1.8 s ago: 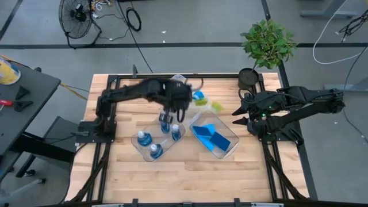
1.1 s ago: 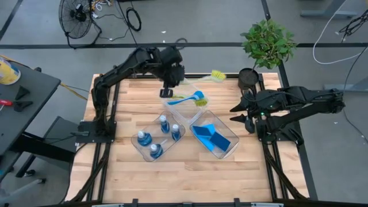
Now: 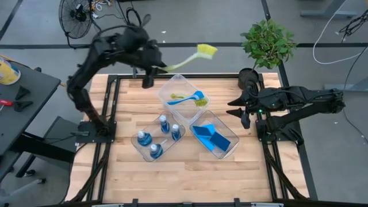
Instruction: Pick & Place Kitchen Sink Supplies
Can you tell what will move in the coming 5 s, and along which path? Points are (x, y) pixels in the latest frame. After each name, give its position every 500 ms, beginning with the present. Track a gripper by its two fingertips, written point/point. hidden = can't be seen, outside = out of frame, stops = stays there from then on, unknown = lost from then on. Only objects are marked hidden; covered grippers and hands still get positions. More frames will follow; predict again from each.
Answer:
yellow-green dish brush: (191, 58) (173, 41) (183, 56) (190, 72) (191, 81) (191, 88) (192, 92) (188, 105) (186, 108) stops
robot's left gripper: (168, 69)/(168, 73) (152, 61)/(152, 65) (161, 76)/(162, 79) (171, 84)/(171, 87) (175, 90)/(175, 94) (176, 95)/(175, 98) (176, 94)/(175, 97) (175, 91)/(174, 97) (171, 85)/(171, 89) (173, 95)/(173, 95) (169, 101)/(169, 101)
robot's right gripper: (226, 112)/(228, 105) (226, 109)/(228, 103) (226, 109)/(228, 102) (226, 109)/(228, 102) (226, 109)/(228, 102) (224, 108)/(226, 102) (219, 111)/(222, 105) (219, 111)/(222, 105) (220, 109)/(222, 103) (211, 104)/(212, 103) (208, 104)/(208, 104)

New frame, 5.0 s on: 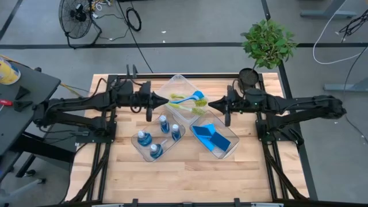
robot's left gripper: (169, 101)/(169, 101) (159, 102)/(159, 102) (145, 103)/(145, 103) (141, 103)/(141, 103) (141, 105)/(141, 105) (142, 103)/(142, 103) (144, 107)/(144, 107) stops
robot's right gripper: (208, 104)/(208, 104) (218, 105)/(218, 104) (229, 103)/(229, 103) (230, 103)/(230, 103) (229, 106)/(229, 106) (229, 106)/(229, 106) (228, 107)/(228, 107) (228, 109)/(228, 109) (228, 110)/(228, 110) (231, 113)/(231, 113) (233, 113)/(233, 113)

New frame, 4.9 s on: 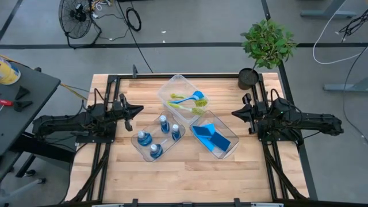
robot's left gripper: (144, 106)/(144, 108) (144, 106)/(144, 108) (144, 106)/(144, 108) (144, 106)/(144, 108) (144, 106)/(144, 108) (144, 106)/(144, 108) (144, 106)/(144, 108) (140, 104)/(141, 105) (139, 107)/(139, 108) (140, 109)/(140, 110) (143, 118)/(143, 119)
robot's right gripper: (232, 113)/(232, 113) (233, 116)/(233, 116) (233, 118)/(233, 118) (230, 122)/(230, 122) stops

